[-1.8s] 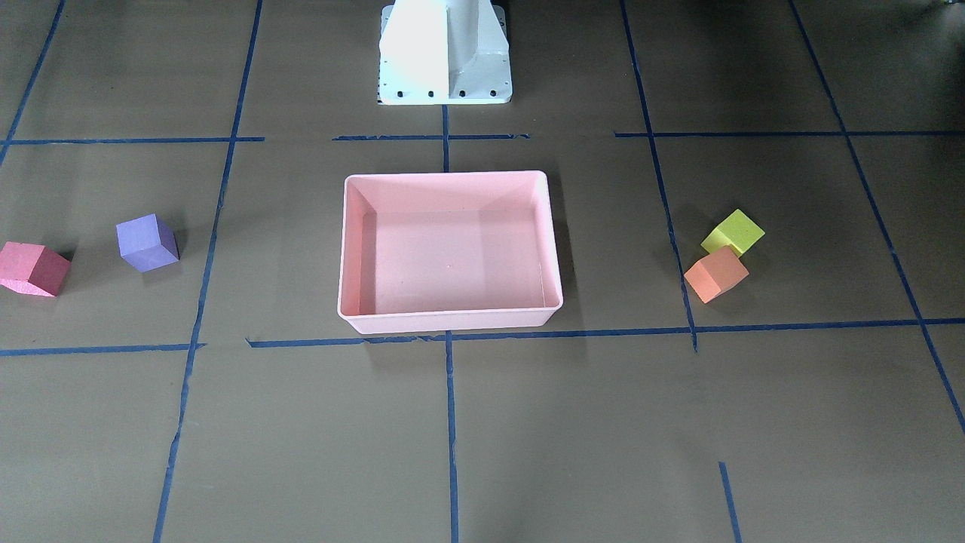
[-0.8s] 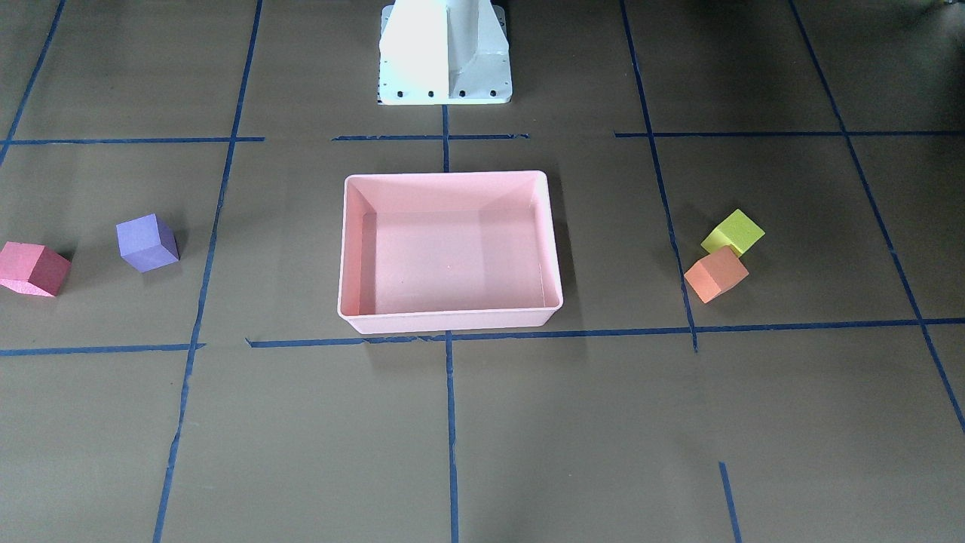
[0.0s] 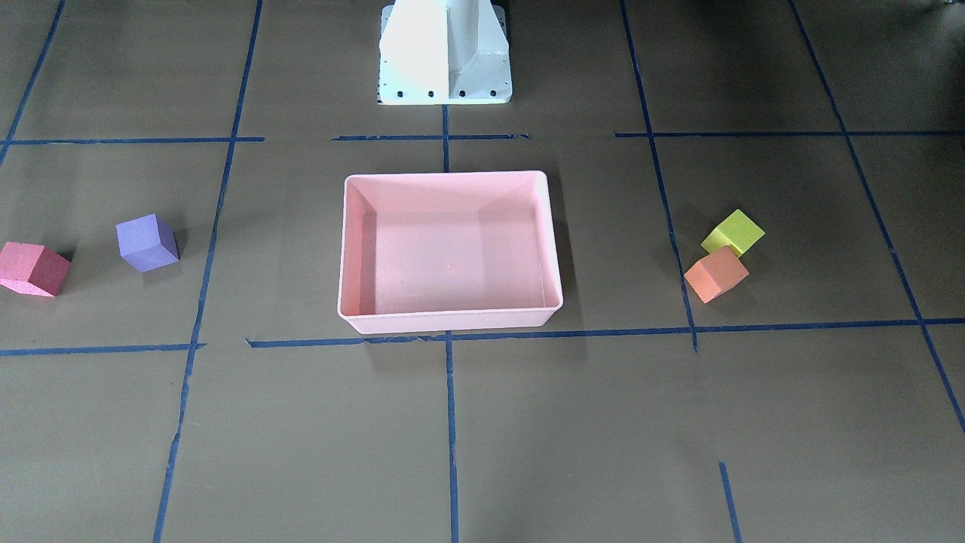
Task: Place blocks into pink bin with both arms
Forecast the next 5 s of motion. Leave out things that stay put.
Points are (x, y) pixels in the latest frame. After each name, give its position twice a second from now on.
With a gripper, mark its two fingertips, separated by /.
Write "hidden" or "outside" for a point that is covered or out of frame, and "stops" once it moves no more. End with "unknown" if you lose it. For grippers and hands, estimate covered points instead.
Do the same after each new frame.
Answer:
yellow block: (733, 234) (733, 234) (733, 234) (733, 234) (733, 234) (730, 234) (722, 234) (677, 224) (614, 208) (550, 193) (511, 213)
robot's left gripper: outside (961, 197)/(909, 191) (879, 228)/(825, 211) (800, 243)/(752, 213) (760, 249)/(717, 217) (757, 253)/(715, 221) (745, 251)/(707, 221) (721, 234)/(696, 213) (669, 206)/(641, 189) (560, 202)/(529, 190) (507, 220)/(475, 213)
robot's right gripper: outside outside outside outside outside outside outside outside (52, 204)/outside (120, 215)/(65, 235) (161, 225)/(105, 243)

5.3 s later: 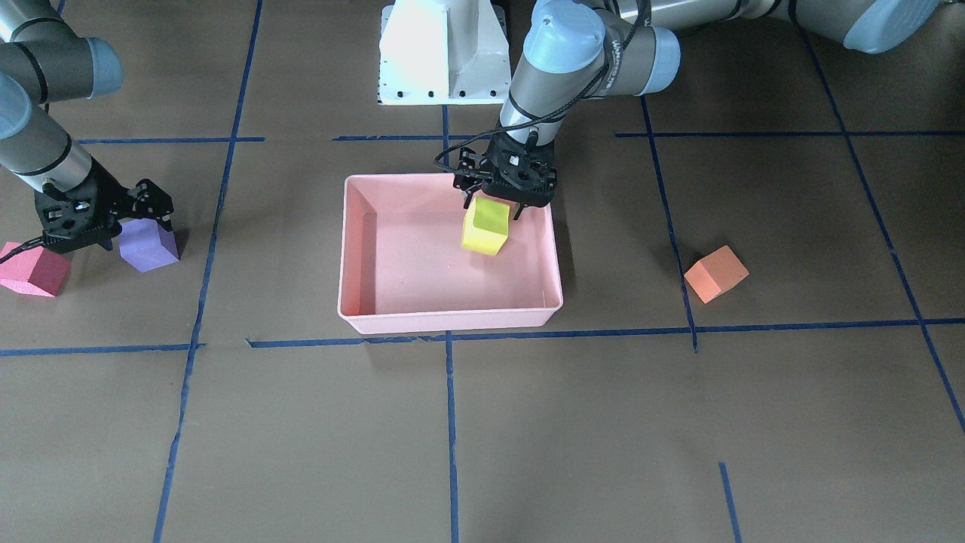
yellow block: (485, 226) (448, 220) stops
orange block: (716, 273) (716, 273) (716, 273) (716, 273) (716, 273) (716, 273) (715, 273) (713, 273) (712, 273) (706, 272) (671, 261)
purple block: (146, 243) (151, 244) (206, 215) (261, 186) (364, 201) (376, 239) (380, 253) stops
robot's left gripper: (507, 223)/(463, 213) (514, 214)/(460, 200) (588, 212)/(533, 196) (707, 238)/(651, 217) (784, 271)/(729, 240) (774, 296)/(726, 259) (752, 304)/(712, 264) (742, 298)/(704, 258) (728, 290)/(693, 250) (724, 298)/(691, 263) (699, 282)/(674, 260)
robot's right gripper: (168, 228)/(113, 245) (176, 233)/(131, 247) (182, 219)/(145, 232) (287, 179)/(247, 189) (403, 188)/(365, 191) (432, 204)/(383, 208) (419, 191)/(364, 198) (407, 194)/(351, 200) (380, 196)/(324, 201) (281, 200)/(222, 208) (152, 212)/(87, 225)

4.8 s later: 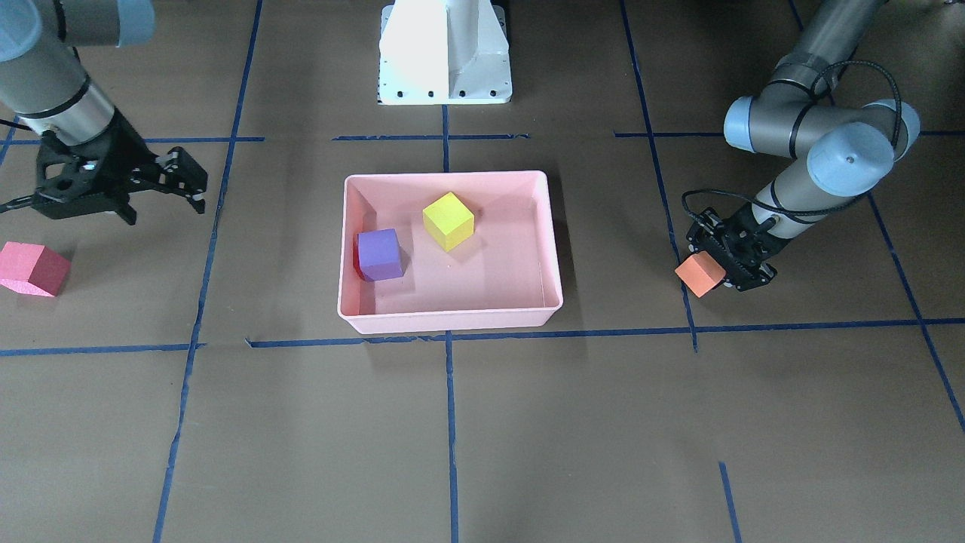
orange block: (703, 271) (607, 241) (531, 230) (496, 258) (461, 287) stops
pinkish-red block: (33, 268) (33, 268) (33, 268) (33, 268) (33, 268) (33, 268) (33, 268) (33, 268) (120, 248) (207, 227) (299, 203)
robot's left gripper: (711, 290)/(687, 266) (643, 264)/(613, 244) (526, 236)/(494, 218) (506, 238)/(465, 218) (513, 240)/(461, 214) (510, 240)/(458, 214) (506, 239)/(454, 214) (505, 227)/(451, 198) (569, 224)/(513, 193) (683, 230)/(628, 201) (767, 229)/(711, 199)
robot's right gripper: (199, 210)/(136, 220) (61, 220)/outside outside outside outside (31, 268)/outside (44, 268)/outside (56, 266)/(3, 264) (64, 263)/(28, 264) (147, 233)/(112, 237) (333, 194)/(300, 197)

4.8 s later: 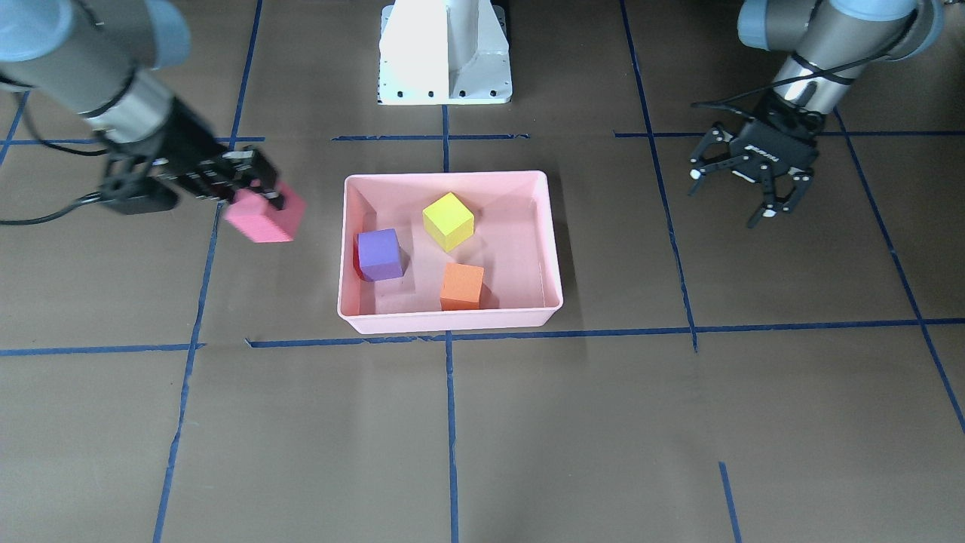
pinkish-red block: (265, 213) (366, 184) (386, 206) (400, 220) stops
robot's left gripper: (744, 230)/(689, 201) (781, 229)/(725, 199) (783, 230)/(728, 201) (807, 230)/(752, 201) (915, 224)/(857, 198) outside/(951, 195) outside outside outside outside outside
robot's right gripper: (276, 206)/(243, 210) (381, 179)/(351, 182) (398, 178)/(365, 180) (386, 176)/(335, 178) (257, 184)/(202, 187) (124, 171)/(66, 181) (28, 166)/outside outside outside outside outside

